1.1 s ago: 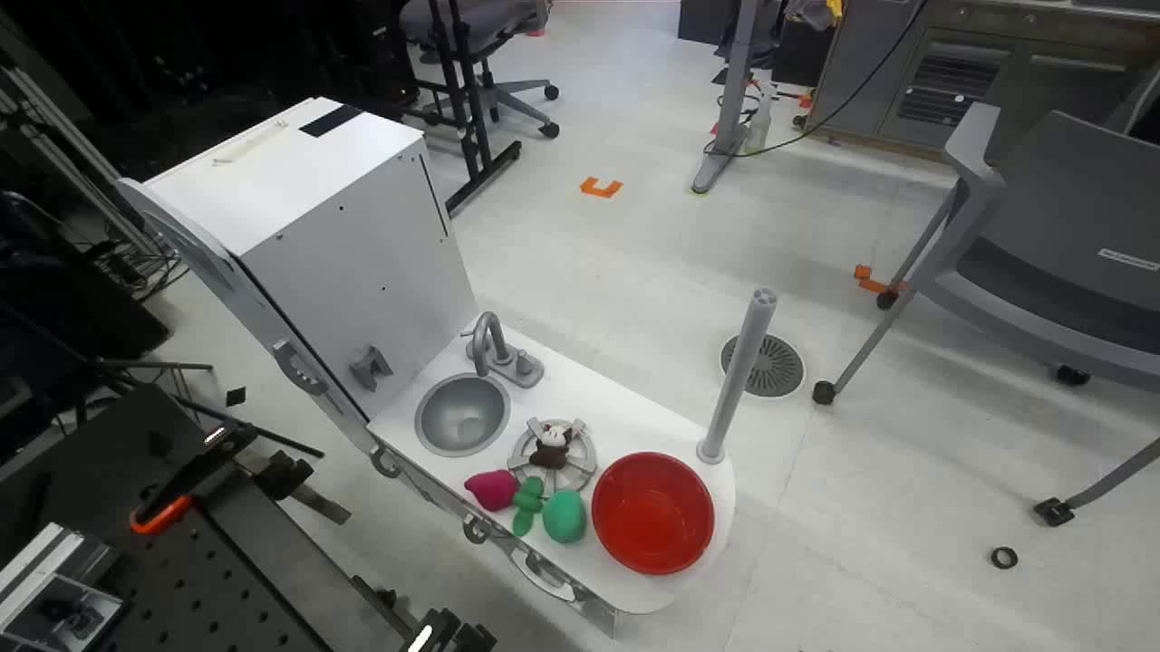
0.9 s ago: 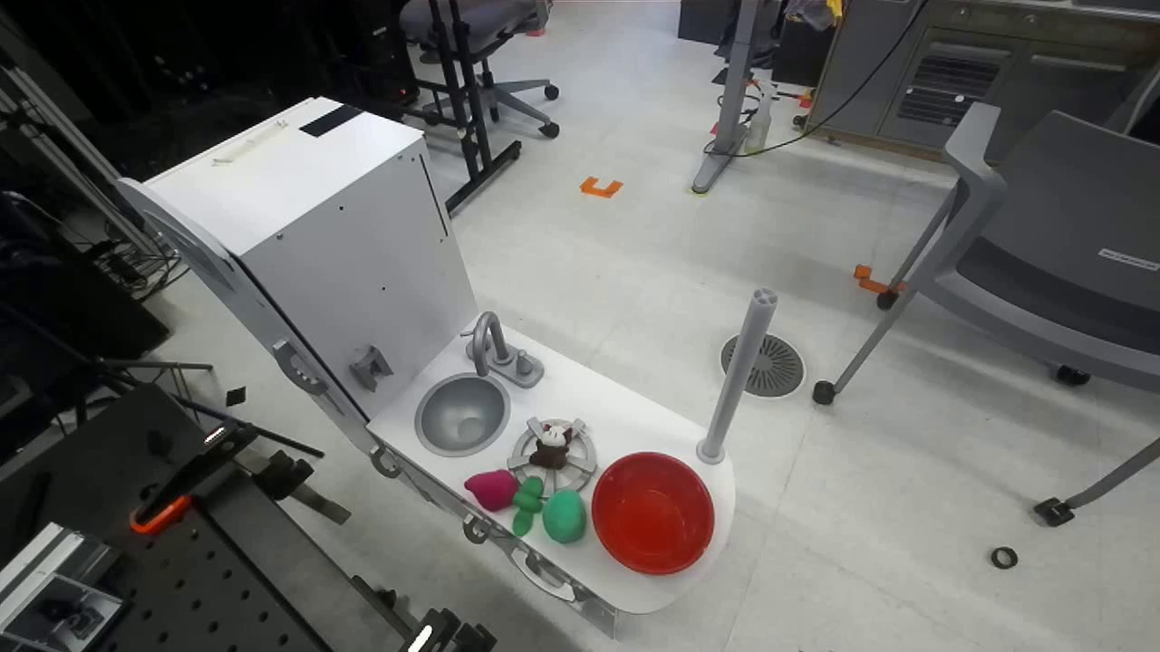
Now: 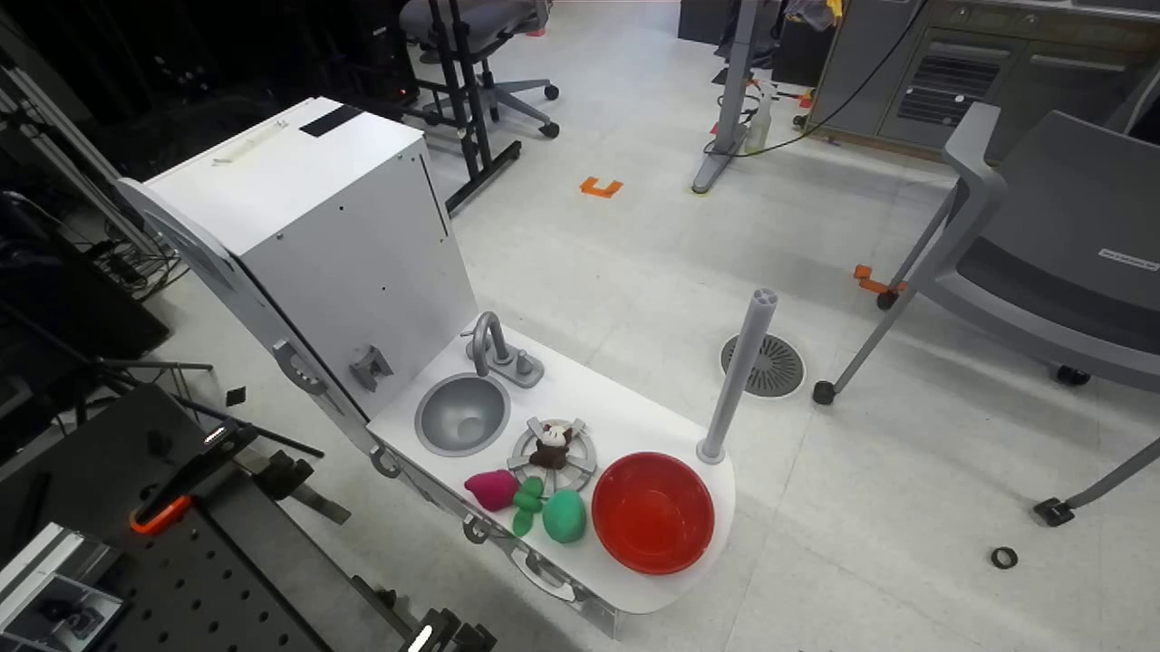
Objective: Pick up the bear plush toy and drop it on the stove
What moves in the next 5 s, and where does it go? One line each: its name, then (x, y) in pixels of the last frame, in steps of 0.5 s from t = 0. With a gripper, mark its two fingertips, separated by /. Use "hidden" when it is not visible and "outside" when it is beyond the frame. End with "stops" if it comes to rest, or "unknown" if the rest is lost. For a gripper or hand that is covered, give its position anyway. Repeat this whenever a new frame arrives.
brown and white bear plush toy: (553, 444) (553, 444) (553, 444) (553, 444) (553, 444) (553, 444) (556, 445) (559, 426) (561, 404) (557, 394) (520, 391)
gripper: outside (241, 194)/(175, 152) (467, 357)/(414, 307) (527, 423)/(486, 375) (551, 437)/(519, 393) (562, 465)/(533, 427) (559, 460)/(543, 440) (558, 443)/(557, 442) (559, 408)/(558, 407) (550, 389)/(549, 388) (518, 390)/(517, 389)

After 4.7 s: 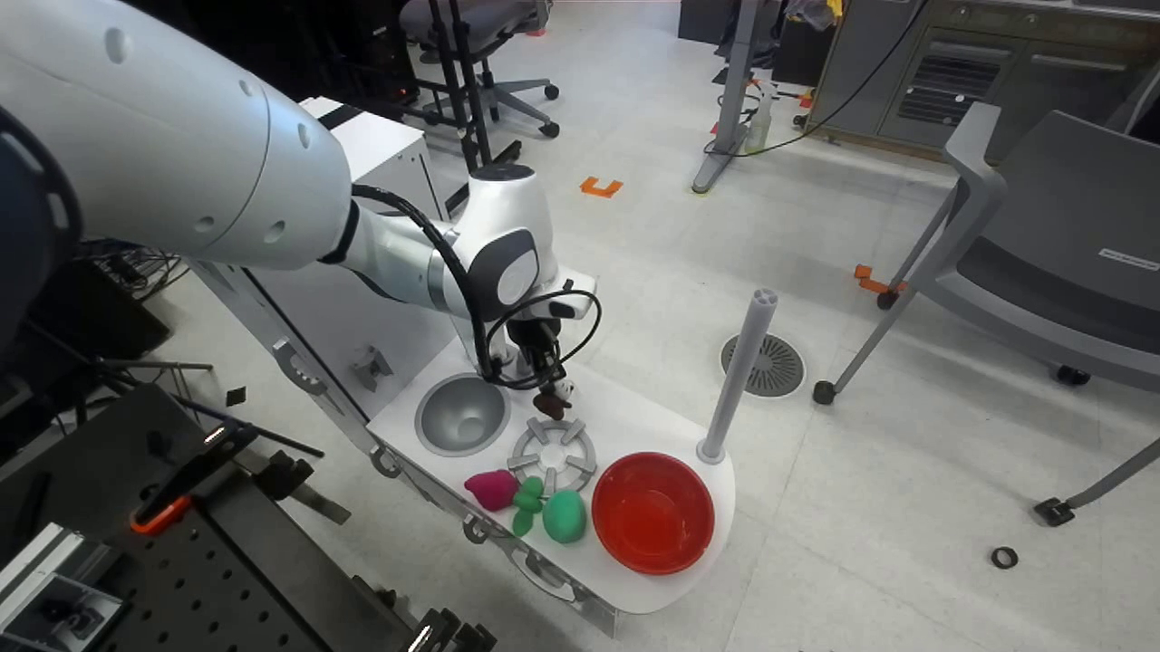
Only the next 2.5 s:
brown and white bear plush toy: (555, 397) (502, 388) (507, 408) (514, 426) stops
gripper: (548, 393)/(547, 392) (498, 386)/(497, 384) (498, 405)/(497, 404) (513, 426)/(510, 418) (520, 443)/(508, 410) (503, 441)/(484, 400)

